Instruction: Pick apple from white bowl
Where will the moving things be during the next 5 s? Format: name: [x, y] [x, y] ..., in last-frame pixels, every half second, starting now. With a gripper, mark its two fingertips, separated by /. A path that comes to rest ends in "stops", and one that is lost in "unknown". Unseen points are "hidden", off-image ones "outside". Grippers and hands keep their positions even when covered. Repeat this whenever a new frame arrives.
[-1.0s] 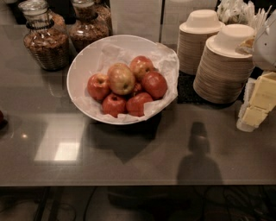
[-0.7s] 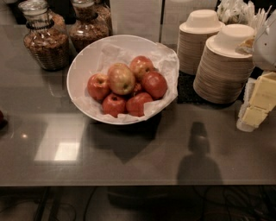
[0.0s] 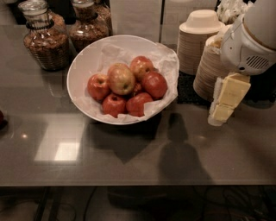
robot gripper with yellow fingers: [214, 123]/[209, 47] [195, 116]/[186, 40] [177, 106]/[164, 26] [163, 100]/[154, 24] [149, 94]/[144, 22] [137, 92]/[136, 23] [131, 97]/[130, 33] [125, 102]/[125, 42] [122, 106]/[122, 49] [122, 109]/[123, 55] [122, 111]/[124, 60]

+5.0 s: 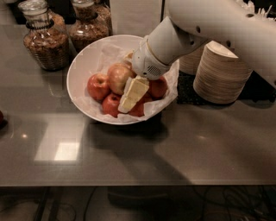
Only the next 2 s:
yellow-red apple: [121, 79] [121, 79] [121, 79] [121, 75] [122, 63]
robot gripper with yellow fingers: [122, 111]/[124, 60] [120, 103]/[122, 65] [118, 95]/[121, 70] [119, 92]/[120, 65] [123, 84]/[119, 50]

